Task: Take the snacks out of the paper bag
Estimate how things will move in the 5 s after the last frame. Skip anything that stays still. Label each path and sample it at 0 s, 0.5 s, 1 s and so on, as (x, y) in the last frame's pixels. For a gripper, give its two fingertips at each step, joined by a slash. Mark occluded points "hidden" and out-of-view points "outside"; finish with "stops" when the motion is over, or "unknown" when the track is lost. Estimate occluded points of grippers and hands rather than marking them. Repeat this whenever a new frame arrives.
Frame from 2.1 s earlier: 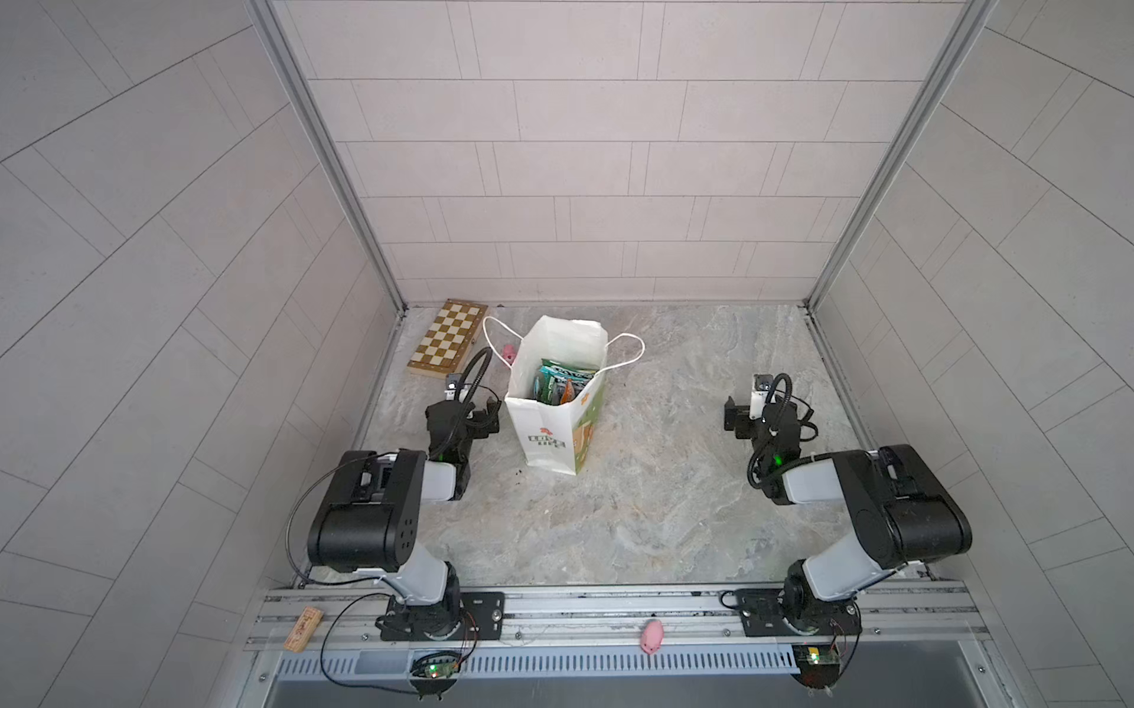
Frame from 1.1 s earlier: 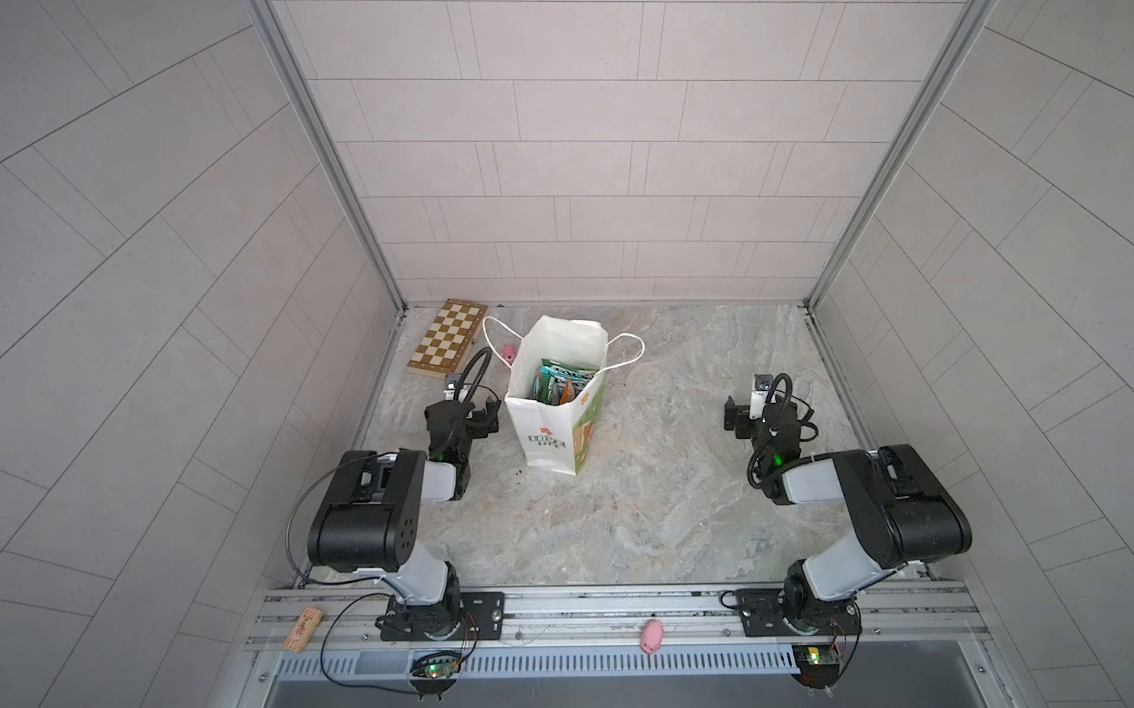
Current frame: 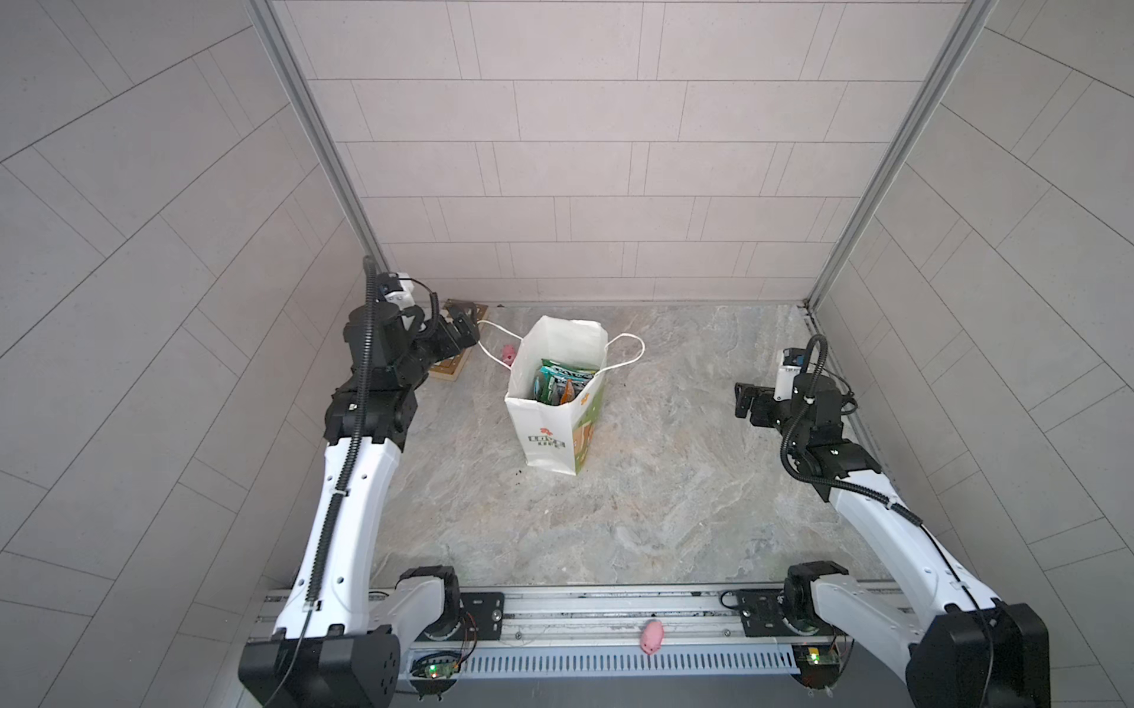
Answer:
white paper bag: (556, 393) (556, 393) (556, 393) (557, 393) (559, 392) (556, 379) (551, 373) (556, 373) (569, 386) (582, 401) (579, 400)
teal candy packet: (567, 381) (567, 381) (567, 381) (568, 381) (570, 381) (562, 368) (556, 363) (562, 367) (575, 380) (591, 396) (590, 399)
orange-green snack packet: (563, 393) (563, 393) (563, 393) (564, 393) (566, 394) (558, 382) (551, 375) (555, 379) (566, 393) (577, 411) (577, 415)
left gripper: (475, 308)/(478, 331) (498, 327)/(505, 336) (503, 325)/(507, 332) (506, 320)/(508, 326) (508, 312)/(510, 317) (519, 290)/(519, 296) (544, 289)/(544, 294) (559, 300)/(559, 305) (584, 321)/(583, 326) (611, 351)/(609, 357) (614, 359)/(613, 365)
right gripper: (737, 409)/(737, 386) (725, 418)/(721, 393) (705, 428)/(698, 405) (673, 435)/(664, 414) (624, 434)/(614, 417) (588, 430)/(579, 414) (571, 427)/(563, 414) (613, 441)/(604, 422) (684, 431)/(680, 408) (699, 421)/(686, 393) (660, 441)/(636, 415)

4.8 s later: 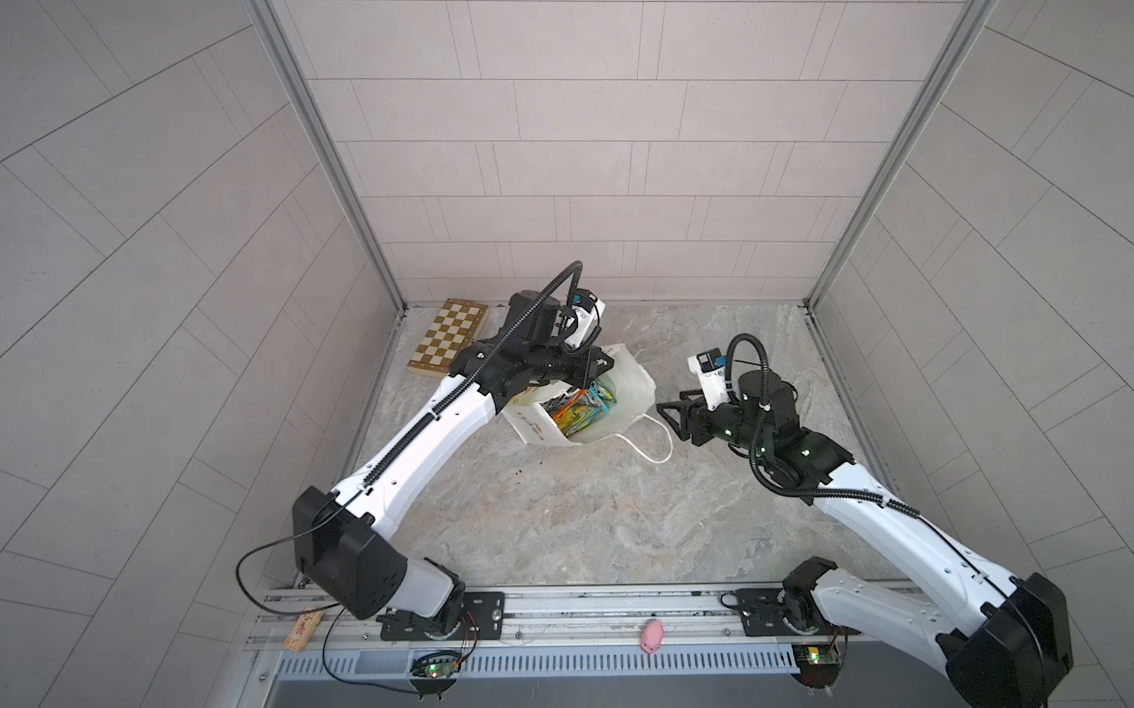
teal candy packet: (588, 396) (594, 402) (595, 405) (595, 405) (595, 405) (595, 405) (595, 405) (602, 407) (617, 407) (633, 407) (669, 399)
right gripper: (680, 437)/(656, 407) (629, 446)/(608, 427) (610, 446)/(602, 421) (603, 433)/(598, 408) (600, 424)/(594, 404) (596, 417)/(594, 405) (597, 413)/(596, 407) (610, 415)/(610, 410) (633, 421)/(633, 416) (661, 418)/(661, 413) (701, 395)/(699, 388)

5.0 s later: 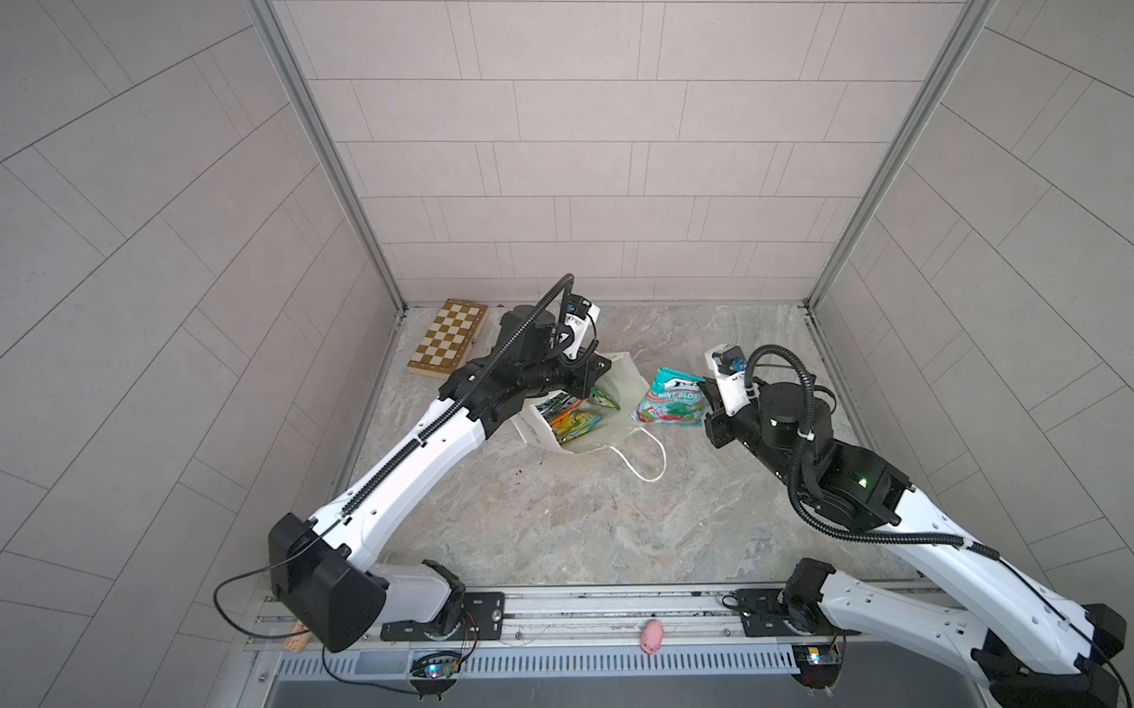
white paper bag: (583, 402) (589, 408) (594, 418) stops
teal candy packet: (672, 398) (702, 356) (678, 358) (670, 345) (677, 348) (680, 356) stops
left gripper: (611, 361)/(610, 366) (617, 365)/(615, 370) (624, 372)/(622, 377) stops
right gripper: (703, 393)/(702, 386) (730, 356)/(730, 349) (699, 358)/(699, 353) (692, 345)/(692, 340) (700, 350)/(700, 344) (699, 369)/(700, 356) (694, 398)/(680, 375) (677, 432)/(652, 405) (652, 445)/(634, 415) (631, 451)/(621, 418) (619, 452)/(611, 418)

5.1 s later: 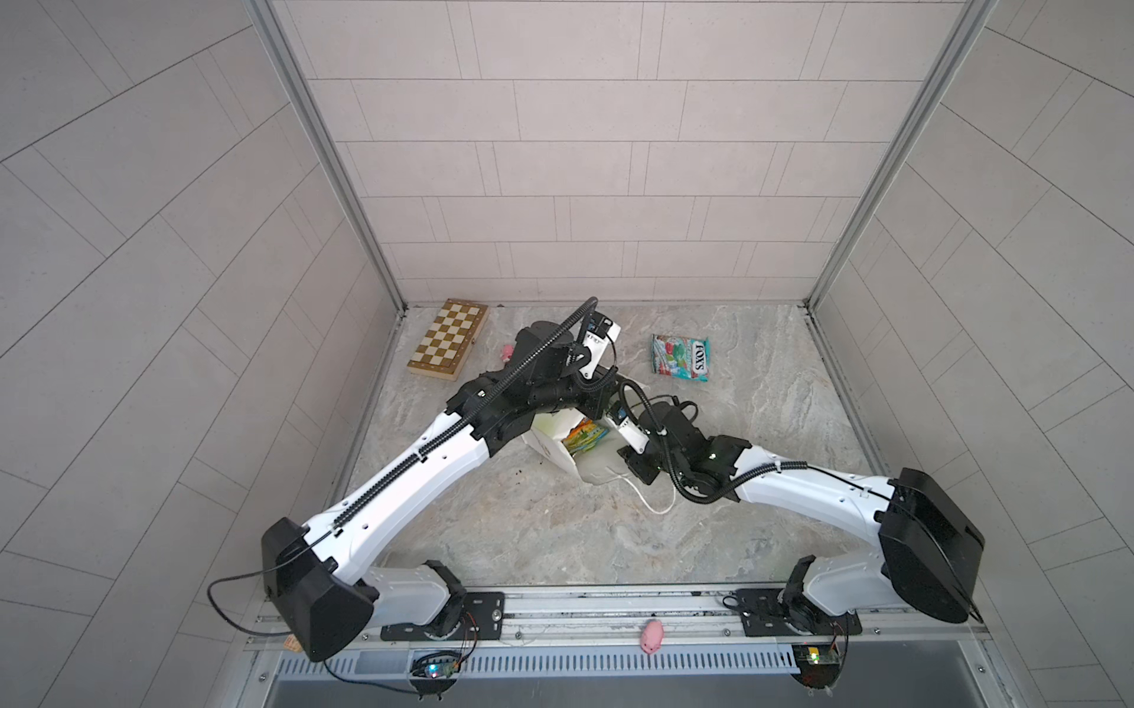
yellow-green candy packet: (597, 414) (597, 414) (597, 414) (596, 414) (599, 414) (614, 412) (631, 409) (659, 404) (699, 392) (730, 382) (736, 371)
right gripper: (618, 451)/(610, 418) (611, 440)/(604, 413) (607, 431)/(602, 413) (604, 424)/(601, 414) (611, 421)/(609, 414) (631, 421)/(630, 414) (657, 420)/(655, 413) (691, 410)/(690, 403) (728, 395)/(728, 388) (753, 387)/(753, 380) (754, 375)/(755, 367)

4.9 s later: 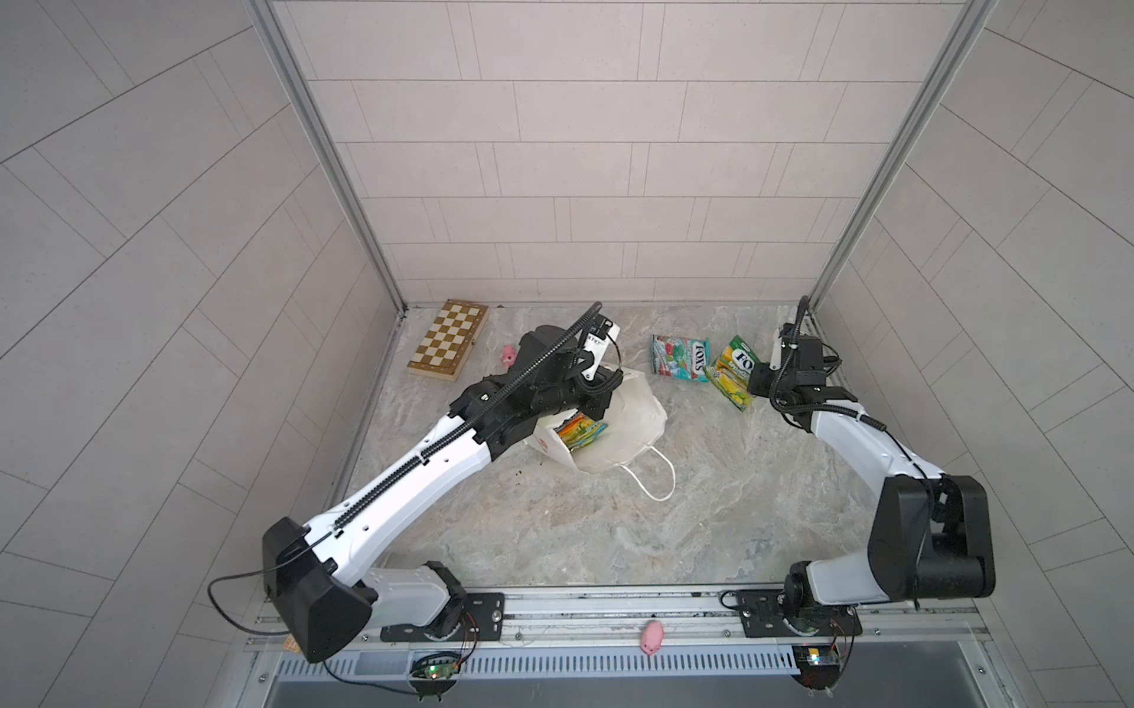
right gripper: (753, 375)/(753, 368) (762, 370)/(764, 363) (758, 373)/(760, 366) (768, 377)/(773, 362) (745, 398)/(740, 377) (718, 422)/(701, 396) (673, 455)/(650, 429) (639, 459)/(618, 438) (618, 463)/(603, 444) (602, 455)/(593, 437) (591, 446)/(584, 429)

